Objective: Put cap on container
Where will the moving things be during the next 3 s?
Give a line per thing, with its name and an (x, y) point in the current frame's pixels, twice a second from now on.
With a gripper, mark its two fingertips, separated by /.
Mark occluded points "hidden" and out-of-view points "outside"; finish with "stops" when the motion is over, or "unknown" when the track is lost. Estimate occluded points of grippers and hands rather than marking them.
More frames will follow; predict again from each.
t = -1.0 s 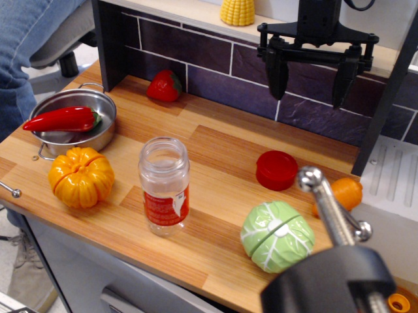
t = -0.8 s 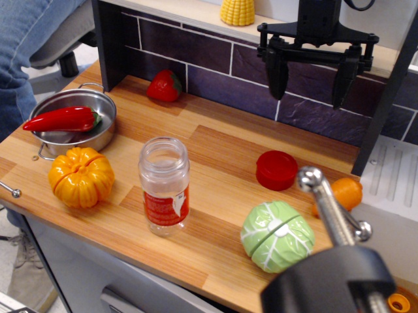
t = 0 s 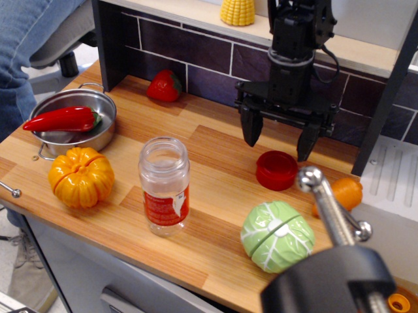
red cap: (277, 170) (277, 170) (279, 171) (276, 159) (242, 90) (187, 101) (135, 125)
black robot gripper: (251, 146)/(301, 161) (248, 159)/(297, 173) (252, 175)/(303, 188) (250, 162)/(299, 176) (214, 91)/(265, 110) (160, 101)/(208, 125) (112, 124)/(155, 151)

